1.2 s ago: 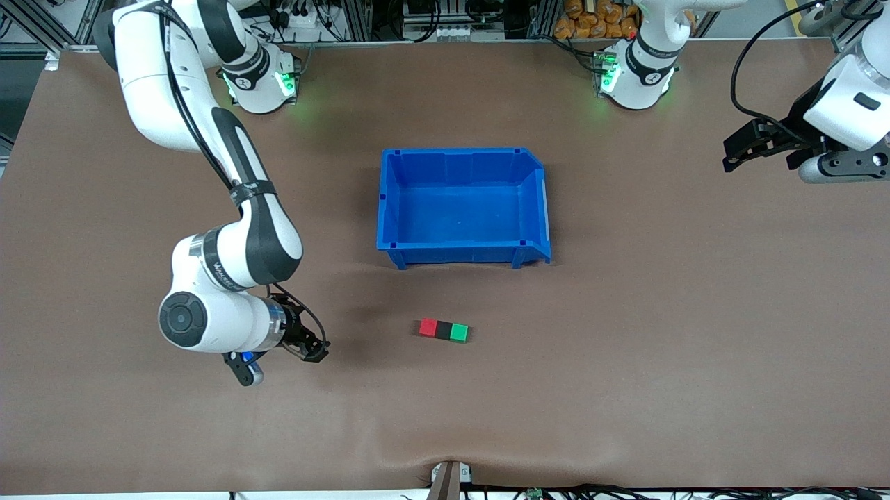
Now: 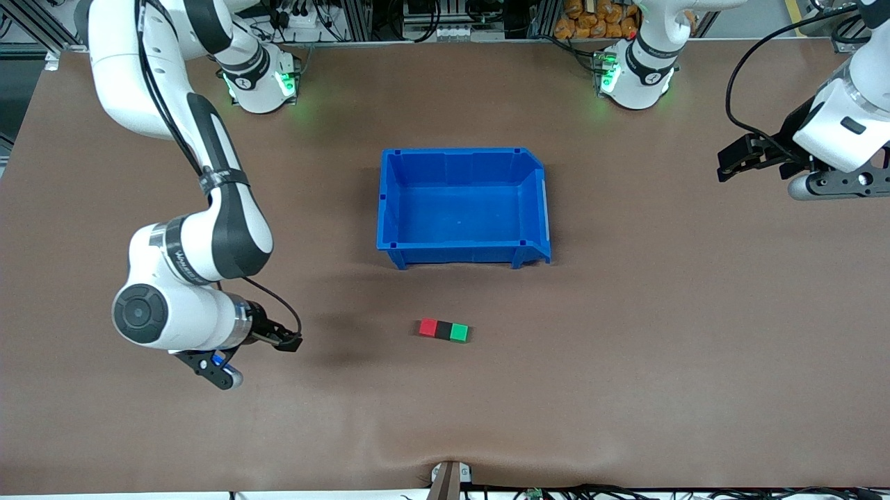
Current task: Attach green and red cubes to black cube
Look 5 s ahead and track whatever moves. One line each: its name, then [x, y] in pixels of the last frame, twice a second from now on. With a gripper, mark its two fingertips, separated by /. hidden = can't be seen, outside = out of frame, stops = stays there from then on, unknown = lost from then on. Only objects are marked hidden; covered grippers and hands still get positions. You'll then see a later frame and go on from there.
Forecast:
left gripper: [293, 350]/[300, 339] [275, 340]/[281, 329] [260, 332]/[266, 321] [240, 323]/[244, 310] [219, 314]/[222, 301] [203, 305]/[205, 292] [183, 299]/[184, 285] [163, 293]/[162, 278] [147, 282]/[143, 265] [133, 261]/[128, 240] [124, 241]/[117, 218]
right gripper: [720, 181]/[719, 154] [718, 179]/[716, 154] [718, 179]/[716, 154] [711, 177]/[710, 152] [701, 176]/[701, 150] [703, 178]/[704, 153] [709, 181]/[709, 156] [716, 183]/[713, 158] [720, 182]/[719, 158] [725, 180]/[726, 156] [725, 176]/[727, 151]

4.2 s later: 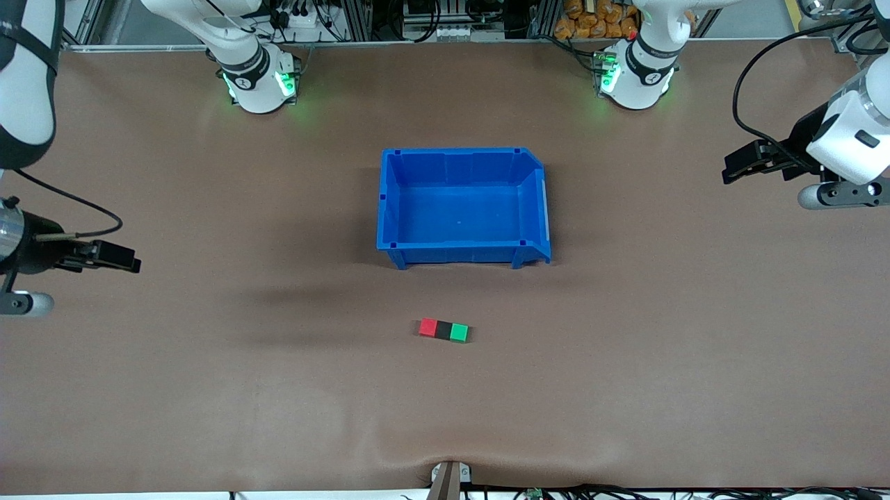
left gripper: [138, 272]/[133, 253] [129, 252]/[123, 231] [120, 232]/[113, 208] [111, 212]/[103, 186] [111, 193]/[103, 166] [112, 179]/[103, 150] [110, 173]/[102, 143] [109, 171]/[100, 139] [101, 174]/[94, 144] stops
right gripper: [725, 182]/[726, 158] [725, 178]/[727, 154] [725, 175]/[728, 149] [726, 171]/[729, 144] [726, 166]/[727, 140] [726, 164]/[726, 138] [727, 165]/[727, 139] [730, 163]/[730, 136] [731, 161]/[732, 135] stops

